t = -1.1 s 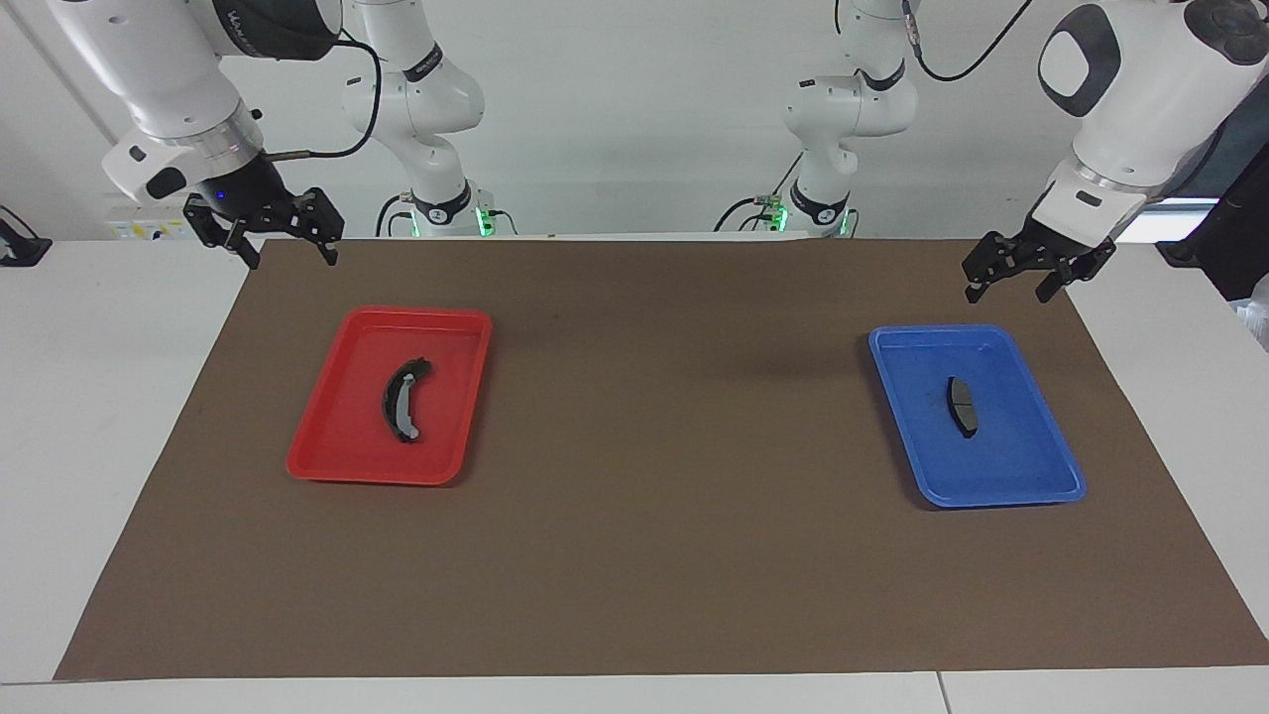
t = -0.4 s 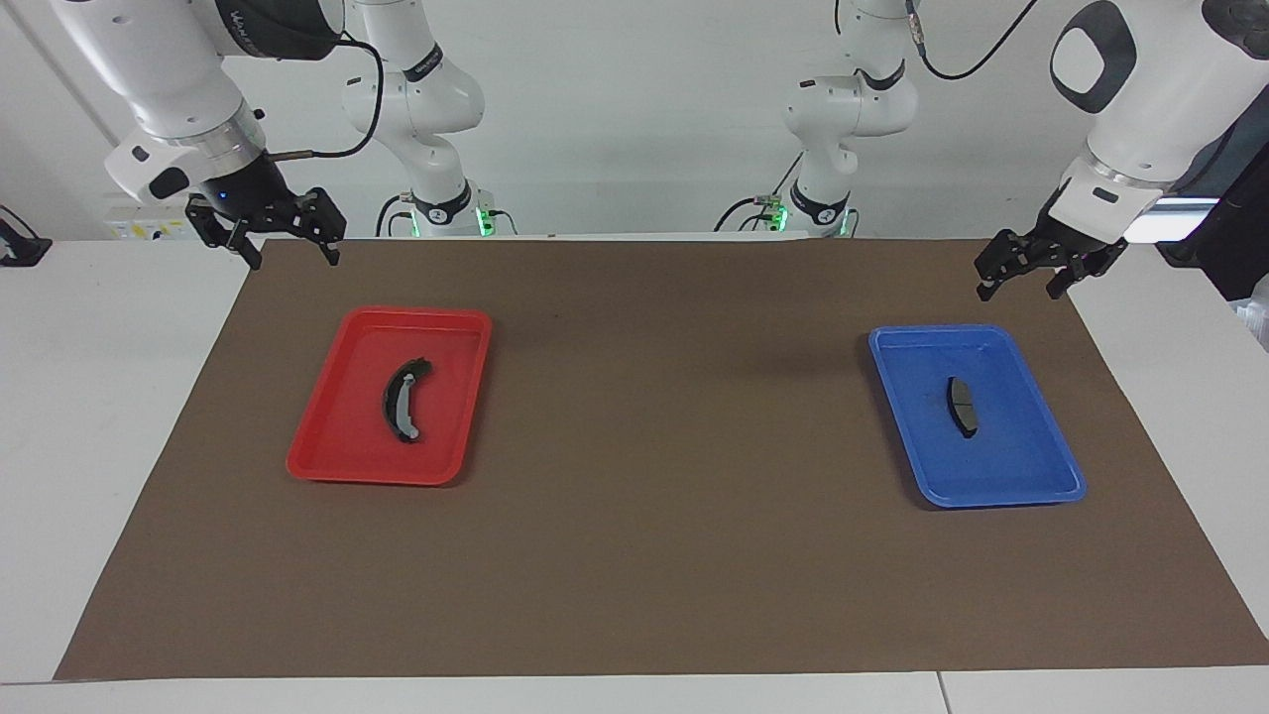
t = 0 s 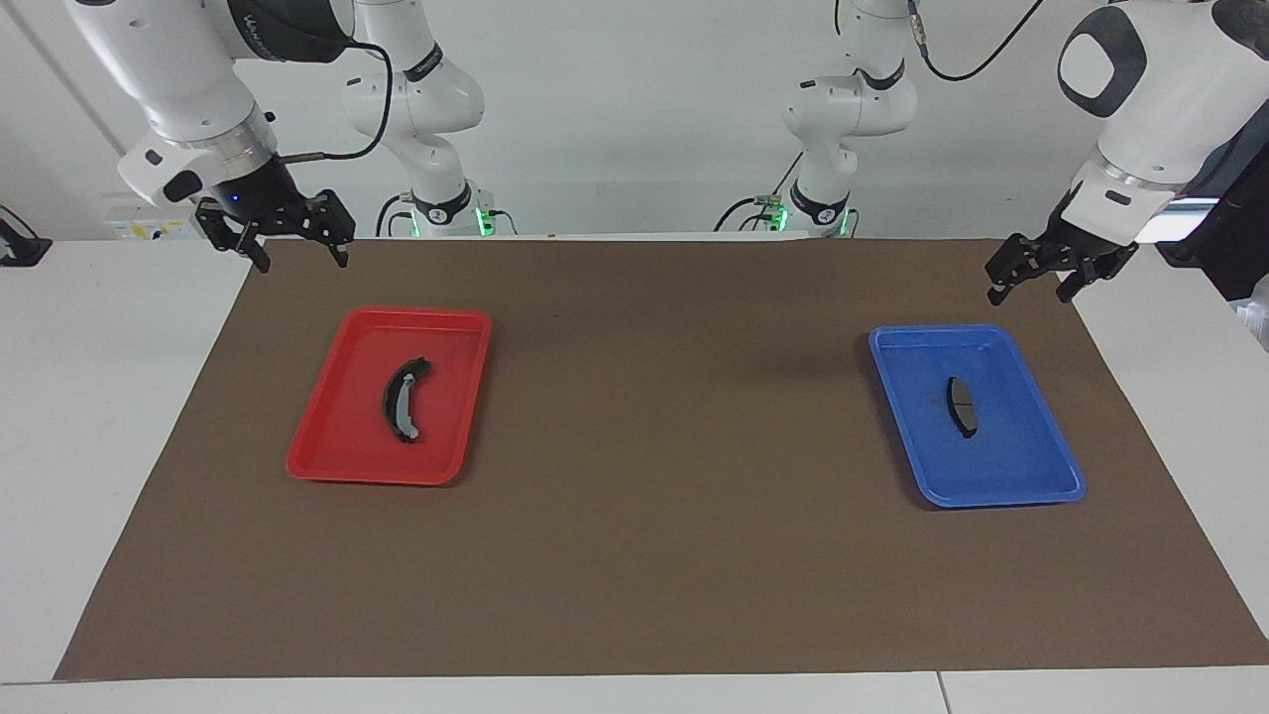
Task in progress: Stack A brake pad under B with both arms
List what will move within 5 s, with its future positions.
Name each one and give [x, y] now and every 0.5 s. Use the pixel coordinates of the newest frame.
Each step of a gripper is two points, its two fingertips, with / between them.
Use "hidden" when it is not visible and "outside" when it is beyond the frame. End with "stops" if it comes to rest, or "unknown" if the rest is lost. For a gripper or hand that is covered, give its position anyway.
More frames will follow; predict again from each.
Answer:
curved black and grey brake shoe: [404, 401] [404, 401] [404, 401] [404, 401] [404, 401] [402, 400] [383, 397] [373, 387] [373, 387] [373, 387] [389, 388]
small dark brake pad: [962, 407] [962, 407] [962, 407] [963, 407] [970, 409] [976, 407] [969, 396] [814, 401] [703, 407] [684, 416] [680, 415]
robot's left gripper: [1000, 301]/[1063, 298] [993, 345]/[1054, 346] [969, 398]/[1024, 401] [955, 406]/[1003, 410] [958, 410]/[983, 412] [963, 409]/[983, 411] [976, 388]/[999, 389] [790, 394]/[812, 394] [680, 405]/[701, 404] [666, 412]/[689, 411] [688, 413]/[742, 411]
robot's right gripper: [267, 268]/[340, 264] [325, 337]/[391, 331] [363, 386]/[420, 380] [365, 395]/[419, 392] [375, 402]/[419, 400] [387, 403]/[411, 402] [367, 394]/[394, 393] [358, 384]/[386, 382] stops

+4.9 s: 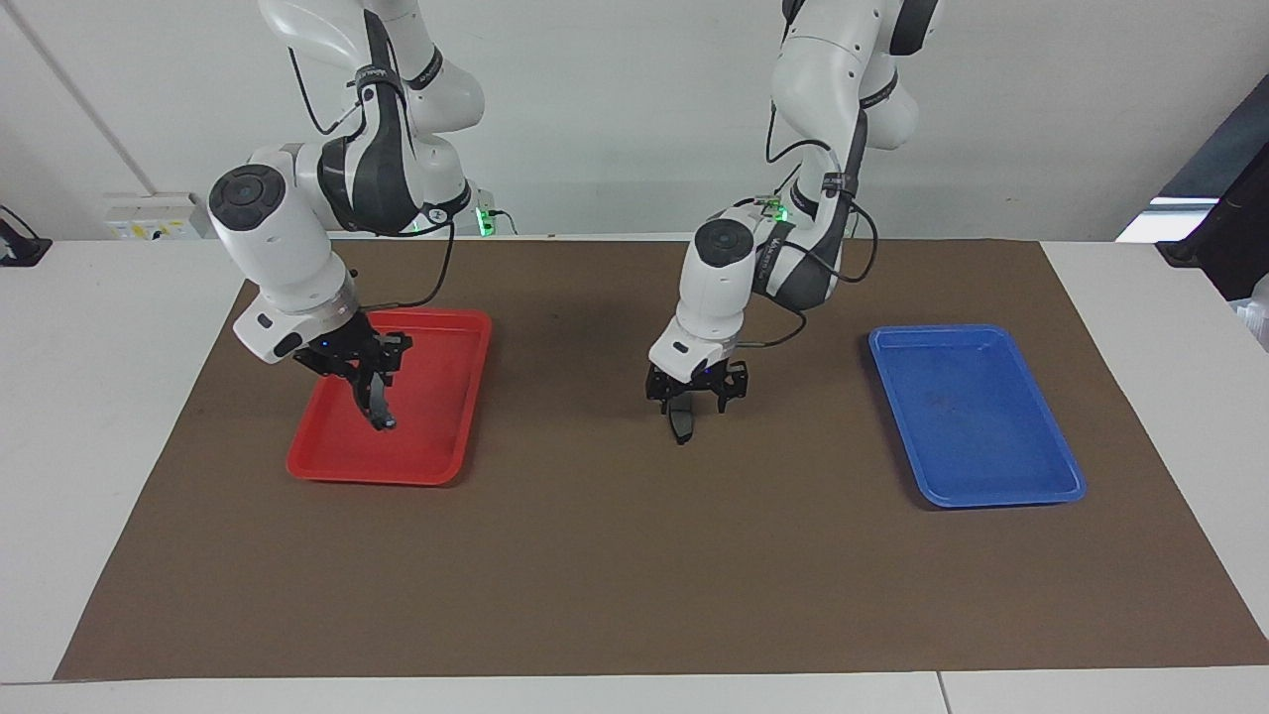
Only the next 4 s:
curved black and grey brake shoe: [373, 387] [471, 390] [628, 394] [676, 400] [678, 404] stops
robot's left gripper: [664, 412]/[714, 410] [792, 399]/[850, 396] [927, 363]/[988, 363] [1013, 305]/[1076, 301] [1031, 292]/[1092, 285] [1031, 292]/[1092, 285] [1025, 293]/[1086, 287] [1009, 295]/[1072, 291] [1000, 296]/[1064, 293]
robot's right gripper: [358, 384]/[386, 382] [470, 378]/[498, 377] [616, 389]/[641, 385] [655, 408]/[679, 403] [657, 412]/[680, 407] [655, 415]/[678, 410] [651, 406]/[693, 397] [466, 344]/[533, 343] [274, 257]/[346, 255]

